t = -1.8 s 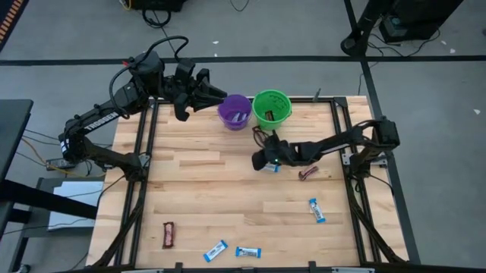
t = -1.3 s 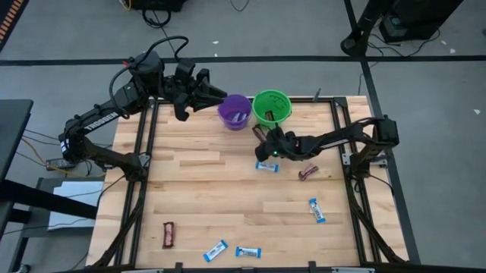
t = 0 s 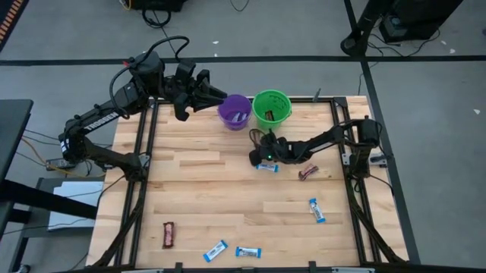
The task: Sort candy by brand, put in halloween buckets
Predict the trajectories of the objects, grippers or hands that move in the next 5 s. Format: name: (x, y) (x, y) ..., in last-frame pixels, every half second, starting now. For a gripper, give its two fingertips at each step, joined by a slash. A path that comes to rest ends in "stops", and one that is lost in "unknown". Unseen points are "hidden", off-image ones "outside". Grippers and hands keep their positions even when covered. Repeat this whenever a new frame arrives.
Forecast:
brown candy bar: hidden hidden (283, 99) (282, 98) (279, 96) (271, 95) (272, 107) (272, 116) stops
robot's left gripper: (226, 96)/(223, 101) (226, 96)/(223, 101) (227, 98)/(223, 104) (232, 76)/(231, 83) (241, 42)/(243, 45) (235, 34)/(237, 37) (237, 33)/(237, 37) (211, 39)/(207, 47) (197, 77)/(194, 85) (202, 81)/(200, 89) (224, 91)/(222, 98)
robot's right gripper: (257, 149)/(258, 149) (261, 149)/(261, 149) (280, 114)/(280, 114) (281, 112)/(281, 112) (280, 106)/(280, 106) (273, 103)/(273, 103) (273, 100)/(275, 99) (272, 97)/(274, 95) (261, 135)/(263, 133) (286, 170)/(290, 169) (315, 179)/(316, 176)

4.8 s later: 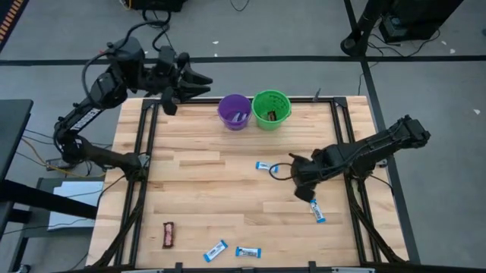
robot's left gripper: (213, 83)/(211, 90) (243, 106)/(243, 113) (280, 136)/(281, 141) (273, 151)/(274, 157) (266, 155)/(267, 161) (267, 164)/(266, 171) (265, 161)/(266, 173) (266, 157)/(266, 171) (269, 152)/(267, 166) (265, 153)/(264, 165) (264, 161)/(263, 162)
robot's right gripper: (303, 181)/(305, 178) (325, 161)/(326, 159) (324, 129)/(325, 129) (324, 133)/(324, 133) (321, 136)/(321, 136) (319, 139)/(320, 138) (318, 142)/(318, 142) stops

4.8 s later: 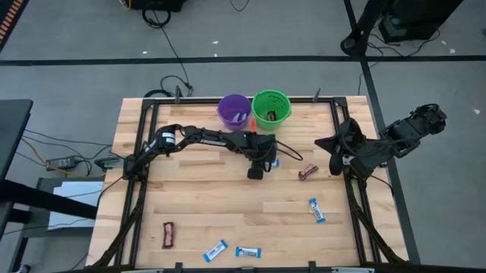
blue and white candy bar: (268, 162) (273, 162) (287, 158) (292, 161) (284, 150) (270, 121) (247, 93) (241, 97) (238, 110) (238, 116) (238, 116)
robot's left gripper: (265, 158)/(264, 164) (264, 166)/(264, 166) (289, 159)/(289, 159) (285, 163)/(285, 163) (290, 165)/(290, 165) (263, 126)/(263, 126) (241, 99)/(241, 99) (229, 103)/(230, 103) (230, 105)/(234, 108) (280, 131)/(281, 135) (295, 107)/(292, 113)
robot's right gripper: (315, 143)/(315, 142) (315, 143)/(315, 143) (315, 143)/(315, 143) (317, 138)/(317, 137) (317, 136)/(318, 136) (318, 138)/(318, 137) (317, 138)/(318, 137) (318, 136)/(318, 135) (318, 136)/(318, 135) (318, 153)/(319, 152) (313, 171)/(313, 171)

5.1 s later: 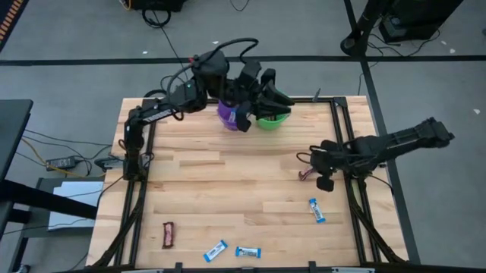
brown candy bar: (308, 172) (308, 172) (308, 172) (308, 171) (300, 162) (325, 152) (375, 168) (345, 173) (299, 134) (289, 115) hidden
robot's left gripper: (293, 105)/(290, 112) (294, 113)/(290, 120) (292, 118)/(289, 125) (292, 120)/(288, 126) (292, 119)/(289, 126) (291, 122)/(287, 129) (291, 122)/(287, 129) (290, 110)/(286, 117) (289, 107)/(286, 114) (290, 109)/(287, 116) (290, 116)/(286, 122)
robot's right gripper: (313, 170)/(313, 170) (307, 167)/(307, 164) (306, 174)/(307, 164) (311, 175)/(313, 166) (303, 166)/(303, 165) (310, 143)/(310, 143) (394, 168)/(393, 168) (353, 182)/(353, 181) (296, 135)/(296, 135) (278, 112)/(279, 112) (273, 99)/(273, 99)

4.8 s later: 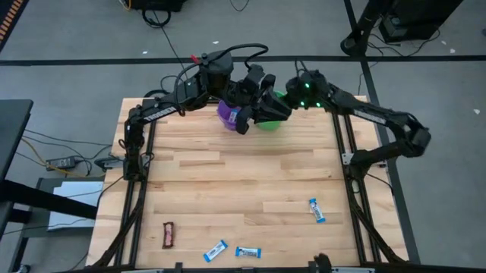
brown candy bar: hidden hidden (284, 80) (283, 72) (279, 74) (275, 79) (271, 100) (268, 113) stops
robot's left gripper: (290, 113)/(286, 119) (286, 108)/(282, 115) (266, 68)/(265, 75) (235, 21)/(239, 26) (234, 10)/(238, 15) (234, 8)/(239, 13) (234, 8)/(238, 12) (248, 32)/(248, 39) (256, 105)/(253, 111) (248, 143)/(245, 149) (280, 141)/(279, 146)
robot's right gripper: (274, 101)/(274, 101) (272, 94)/(273, 93) (284, 81)/(284, 81) (283, 73)/(283, 72) (277, 76)/(277, 76) (276, 75)/(277, 75) (275, 75)/(279, 73) (277, 90)/(277, 86) (285, 135)/(285, 129) (289, 158)/(293, 154) (301, 194)/(303, 190)

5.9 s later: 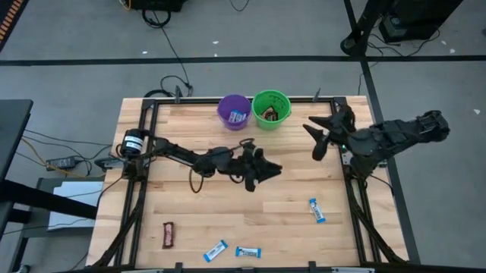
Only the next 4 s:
blue and white candy bar: (317, 210) (317, 210) (317, 210) (316, 210) (315, 212) (313, 214) (314, 214) (325, 206) (335, 198)
robot's left gripper: (283, 169)/(282, 173) (280, 159)/(278, 167) (259, 126)/(260, 135) (257, 120)/(259, 128) stops
robot's right gripper: (304, 125)/(309, 118) (284, 140)/(287, 134) (287, 179)/(289, 174) (302, 196)/(306, 192) (313, 208)/(318, 205) (311, 216)/(316, 212) (312, 214)/(312, 213) (295, 194)/(295, 194) (313, 185)/(313, 185)

